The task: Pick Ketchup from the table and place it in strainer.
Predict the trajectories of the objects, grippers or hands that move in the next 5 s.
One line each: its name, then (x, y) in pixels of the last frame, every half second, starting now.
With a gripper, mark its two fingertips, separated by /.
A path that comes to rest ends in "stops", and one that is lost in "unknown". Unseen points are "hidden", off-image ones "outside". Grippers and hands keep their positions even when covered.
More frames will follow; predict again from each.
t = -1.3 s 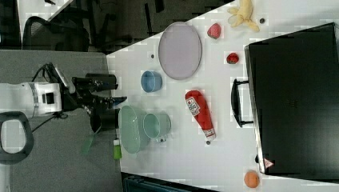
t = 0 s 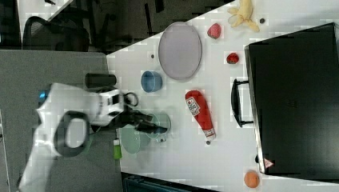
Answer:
red ketchup bottle: (200, 112) (200, 112) (200, 112) (200, 113) (198, 113) (181, 110) (150, 113) (113, 120) (120, 124) (129, 128) (133, 129)
black two-finger gripper: (167, 130)/(152, 118) (180, 122)/(168, 113) (194, 113)/(185, 108) (203, 110)/(196, 106) (207, 112)/(200, 109) (192, 111)/(185, 108) (161, 114)/(154, 111) (124, 120)/(117, 119) (129, 124)/(122, 123) (135, 128)/(129, 126) (121, 132)/(113, 128)

